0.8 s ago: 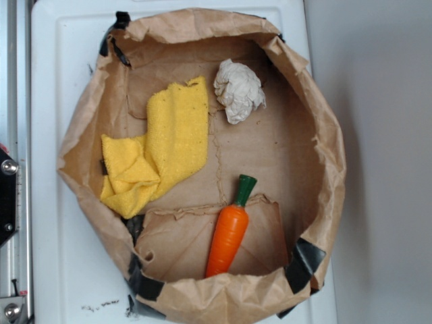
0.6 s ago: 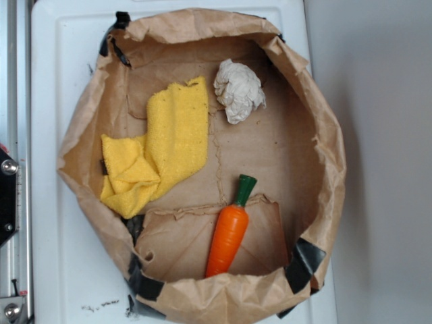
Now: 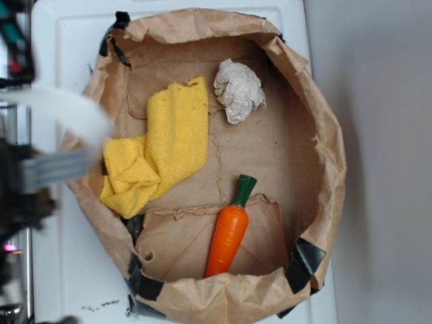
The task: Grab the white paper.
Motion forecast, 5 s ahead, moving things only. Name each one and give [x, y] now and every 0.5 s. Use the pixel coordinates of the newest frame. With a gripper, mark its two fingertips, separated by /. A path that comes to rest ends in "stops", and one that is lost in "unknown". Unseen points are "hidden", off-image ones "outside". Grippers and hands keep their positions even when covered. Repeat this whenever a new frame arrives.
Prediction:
black robot gripper: outside [162, 206]/[162, 101] [194, 196]/[194, 95] [196, 196]/[196, 95] [209, 191]/[210, 95] [226, 192]/[224, 100] [232, 177]/[217, 90] [242, 156]/[218, 74] [252, 135]/[231, 64] [260, 118]/[244, 59] [254, 114]/[245, 71]

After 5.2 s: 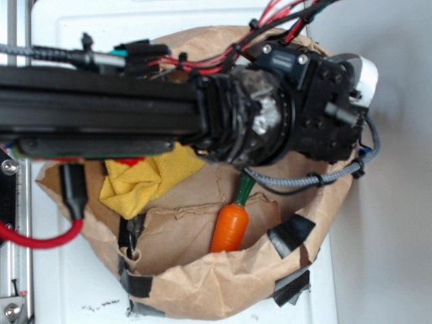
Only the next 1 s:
black robot gripper: [251, 111]/[246, 76] [243, 114]/[236, 79] [207, 140]/[194, 96]

